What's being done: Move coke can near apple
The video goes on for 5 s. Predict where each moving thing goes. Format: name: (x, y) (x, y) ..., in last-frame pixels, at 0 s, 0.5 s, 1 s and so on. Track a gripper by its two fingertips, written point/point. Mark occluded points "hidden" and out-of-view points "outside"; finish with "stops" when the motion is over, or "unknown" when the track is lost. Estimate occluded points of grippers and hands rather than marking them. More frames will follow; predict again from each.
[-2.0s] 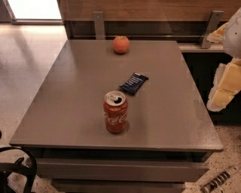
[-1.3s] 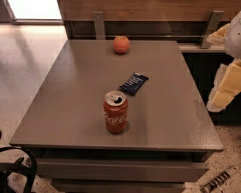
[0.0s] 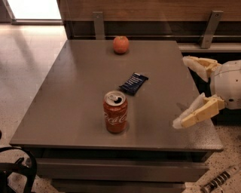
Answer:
red Coca-Cola can: (116, 112) (116, 112) (116, 112) (116, 112) (116, 112) (116, 112) (116, 112) (115, 111) (113, 109) (112, 112) (111, 114)
robot gripper: (175, 124)/(185, 60) (169, 126)/(179, 61) (166, 127)/(176, 61) (152, 129)/(163, 70) (138, 132)/(150, 79) (129, 135)/(141, 81) (120, 138)/(132, 83) (114, 120)/(122, 92) (113, 115)/(122, 94) (112, 118)/(120, 96) (111, 120)/(119, 98)

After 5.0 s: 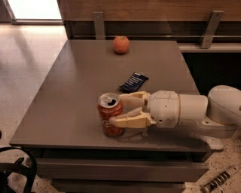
red Coca-Cola can: (111, 114) (110, 112) (112, 110) (115, 111) (115, 111) (115, 111) (114, 112) (114, 112) (114, 113) (123, 91) (135, 66)
robot gripper: (111, 120)/(119, 98) (110, 118)/(118, 96) (112, 127)/(122, 87) (113, 139)/(125, 81) (108, 138)/(122, 81) (103, 123)/(112, 89) (101, 117)/(108, 92) (101, 116)/(106, 94) (100, 116)/(105, 95) (110, 93)/(116, 74) (123, 66)/(128, 49)

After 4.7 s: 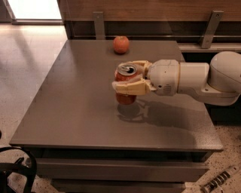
red Coca-Cola can: (126, 84) (139, 57) (147, 40) (151, 31) (152, 31) (153, 31) (156, 30) (156, 30) (153, 34) (151, 40) (149, 44)
robot gripper: (114, 85)/(120, 67) (127, 57)/(133, 41) (135, 37)/(141, 24) (140, 28)/(146, 17) (141, 28)/(146, 17) (142, 28)/(147, 17) (145, 28)/(151, 17) (146, 28)/(150, 17) (143, 32)/(148, 23) (142, 37)/(146, 29) (140, 41)/(145, 33)

